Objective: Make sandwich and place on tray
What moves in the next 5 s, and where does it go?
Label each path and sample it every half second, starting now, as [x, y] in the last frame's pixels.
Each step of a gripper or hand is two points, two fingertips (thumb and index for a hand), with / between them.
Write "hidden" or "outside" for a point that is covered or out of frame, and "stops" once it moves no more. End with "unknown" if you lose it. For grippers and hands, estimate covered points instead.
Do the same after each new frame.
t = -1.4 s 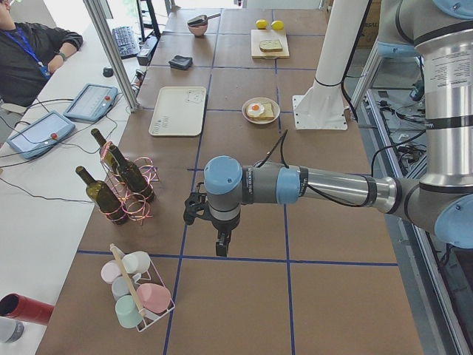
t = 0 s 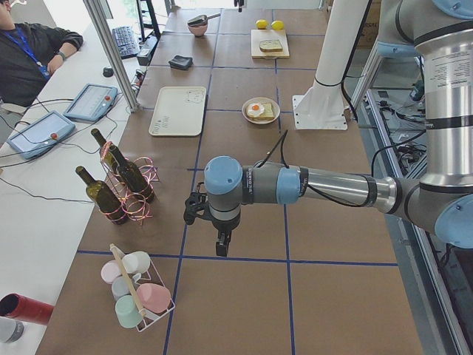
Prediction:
plain bread slice: [271, 46] [271, 46] [271, 46] [271, 46] [271, 46] [271, 46] [271, 46] [273, 46] [265, 48] [254, 52] [253, 70]
person's hand: [47, 68]/[49, 74] [31, 47]/[31, 47] [14, 26]/[14, 19] [8, 16]/[7, 7] [12, 19]/[10, 12] [17, 21]/[14, 16] stops
robot's right gripper: [241, 16]/[237, 11] [250, 30]/[247, 26] [259, 40]/[255, 37] [263, 43]/[260, 41] [264, 46]/[262, 43] [265, 46]/[263, 44] [265, 45]/[264, 45] [265, 45]/[265, 45] [259, 44]/[259, 44] [245, 47]/[245, 47] [242, 64]/[241, 64]

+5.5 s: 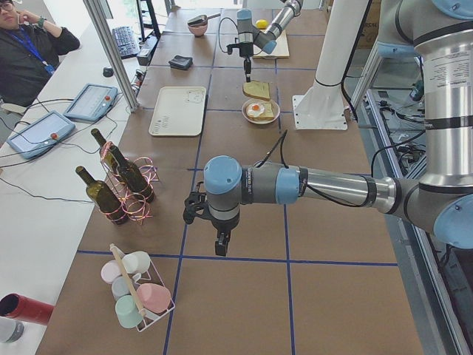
plain bread slice: [256, 90] [257, 103] [258, 105] stops
robot's left gripper: [223, 251]/[229, 225] [223, 251]/[229, 225] [223, 251]/[229, 225] [223, 251]/[229, 225] [222, 250]/[229, 223] [220, 245]/[228, 220] [199, 232]/[214, 210] [185, 209]/[203, 190] [195, 184]/[212, 168] [220, 160]/[231, 143] [241, 141]/[246, 123]
robot's right gripper: [249, 85]/[249, 85] [250, 97]/[250, 97] [250, 101]/[250, 101] [251, 101]/[251, 101] [244, 96]/[243, 95] [228, 83]/[229, 81] [220, 63]/[218, 59] [224, 40]/[221, 36] [230, 21]/[227, 16] [236, 15]/[234, 9] [244, 13]/[242, 7]

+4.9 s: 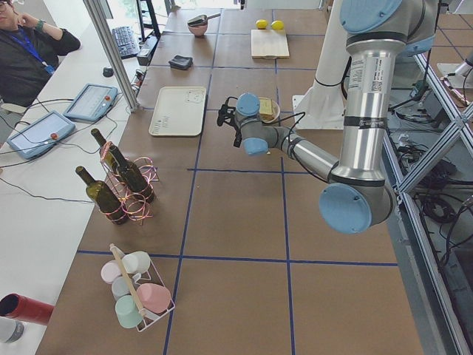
plain bread slice: [259, 106] [259, 106] [259, 106] [259, 106] [259, 106] [257, 105] [250, 101] [229, 95] [198, 89] [177, 88] [176, 99]
round white plate: [261, 111] [261, 111] [261, 111] [261, 111] [261, 111] [259, 110] [252, 105] [232, 100] [200, 94] [179, 93] [177, 105]
bread slice with fried egg: [260, 111] [260, 111] [260, 111] [260, 111] [260, 111] [258, 110] [251, 105] [231, 100] [199, 94] [178, 93] [177, 105]
robot's left gripper: [237, 144]/[243, 126] [251, 136]/[253, 119] [257, 128]/[258, 116] [260, 124]/[260, 119] [260, 124]/[260, 121] [261, 123]/[261, 122] [257, 119]/[257, 119] [230, 108]/[230, 107] [194, 101]/[194, 100] [176, 110]/[176, 109] [174, 118]/[174, 118]

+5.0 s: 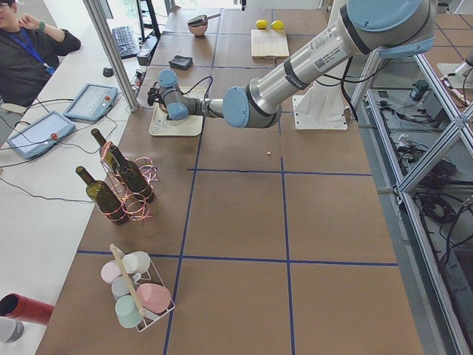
person's hand: [19, 24]/[16, 19] [20, 23]/[16, 17] [21, 22]/[16, 15] [22, 20]/[16, 13] [22, 19]/[15, 11] stops
robot's left gripper: [174, 118]/[174, 118] [173, 117]/[174, 113] [169, 114]/[173, 101] [181, 118]/[188, 103] [175, 137]/[187, 124] [187, 205]/[201, 187] [216, 251]/[227, 227] [221, 258]/[230, 233] stops

